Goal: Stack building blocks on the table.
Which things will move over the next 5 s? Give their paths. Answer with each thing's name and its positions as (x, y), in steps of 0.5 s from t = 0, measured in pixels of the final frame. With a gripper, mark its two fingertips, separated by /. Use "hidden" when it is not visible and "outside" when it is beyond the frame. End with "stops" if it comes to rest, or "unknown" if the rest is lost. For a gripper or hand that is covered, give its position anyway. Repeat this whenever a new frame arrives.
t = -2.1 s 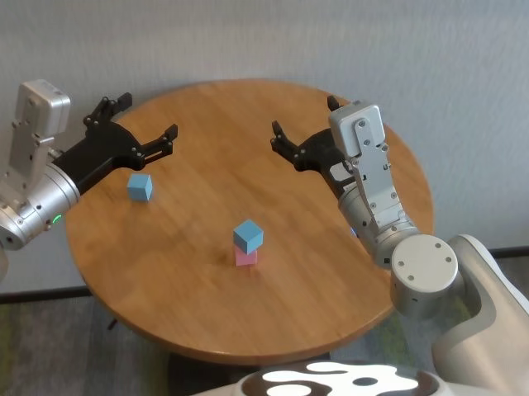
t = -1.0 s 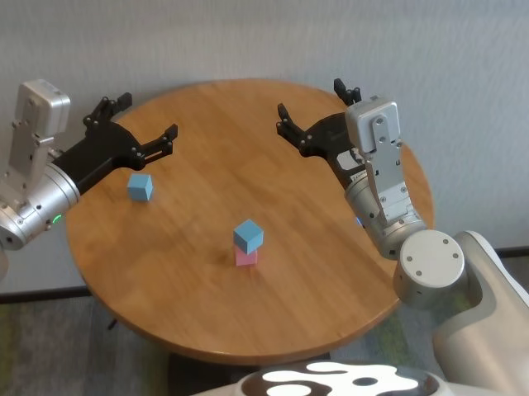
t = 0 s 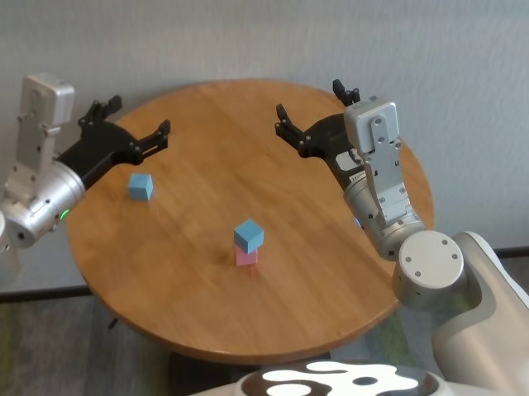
left gripper: (118, 98)/(168, 123) (123, 104)/(174, 119) (129, 114)/(180, 124) (125, 144)/(176, 151) (122, 161)/(171, 166) (119, 170)/(168, 176) (125, 177)/(172, 185) (123, 181)/(170, 191) (118, 180)/(165, 191) (118, 177)/(164, 188) (118, 174)/(164, 186)

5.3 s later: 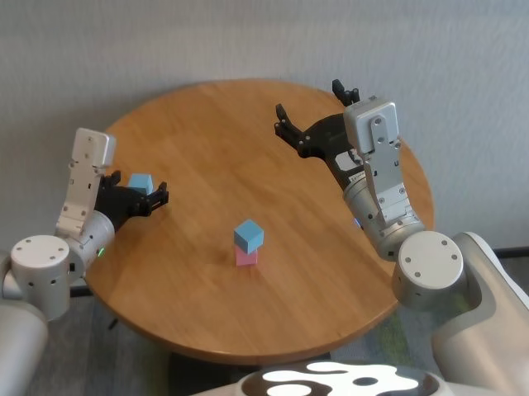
light blue cube: (141, 187) (141, 187) (141, 187) (141, 187) (142, 186) (142, 186) (164, 166) (201, 169) (228, 186) (232, 195) (243, 200)
left gripper: (118, 172)/(164, 184) (119, 172)/(165, 182) (121, 172)/(164, 182) (126, 173)/(159, 181) (131, 174)/(154, 180) (131, 174)/(154, 180) (153, 153)/(176, 161) (191, 154)/(213, 167) (221, 170)/(240, 185) (226, 178)/(244, 192) (238, 182)/(256, 198)

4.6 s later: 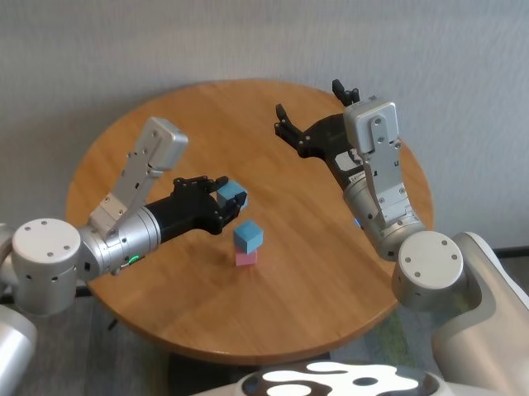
light blue cube: (232, 196) (246, 200) (249, 207) (249, 214) (248, 219) (246, 218) stops
left gripper: (226, 179)/(245, 194) (241, 183)/(259, 199) (244, 189)/(262, 204) (243, 196)/(261, 210) (242, 201)/(261, 215) (240, 201)/(258, 215) (240, 201)/(259, 215) (239, 202)/(258, 215) (238, 202)/(257, 216) (235, 200)/(259, 218) (227, 192)/(264, 216)

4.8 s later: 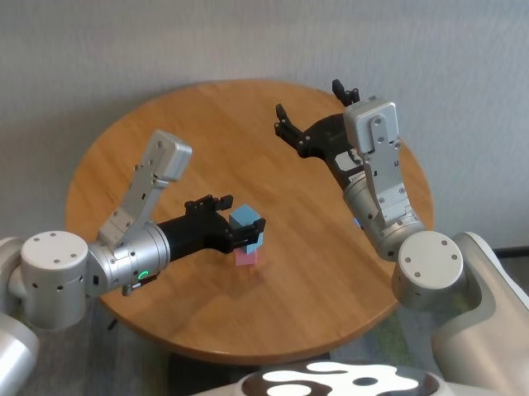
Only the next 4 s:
left gripper: (231, 198)/(264, 221) (222, 183)/(264, 210) (207, 164)/(251, 189) (153, 125)/(206, 148) (123, 100)/(181, 121) (125, 99)/(183, 121) (129, 105)/(185, 127) (132, 103)/(188, 126) (133, 94)/(190, 119)
right gripper: (279, 106)/(336, 82) (279, 106)/(336, 82) (279, 106)/(336, 82) (279, 106)/(336, 82) (277, 108)/(333, 84) (279, 115)/(336, 91) (281, 123)/(336, 100) (285, 129)/(340, 105) (286, 131)/(340, 108)

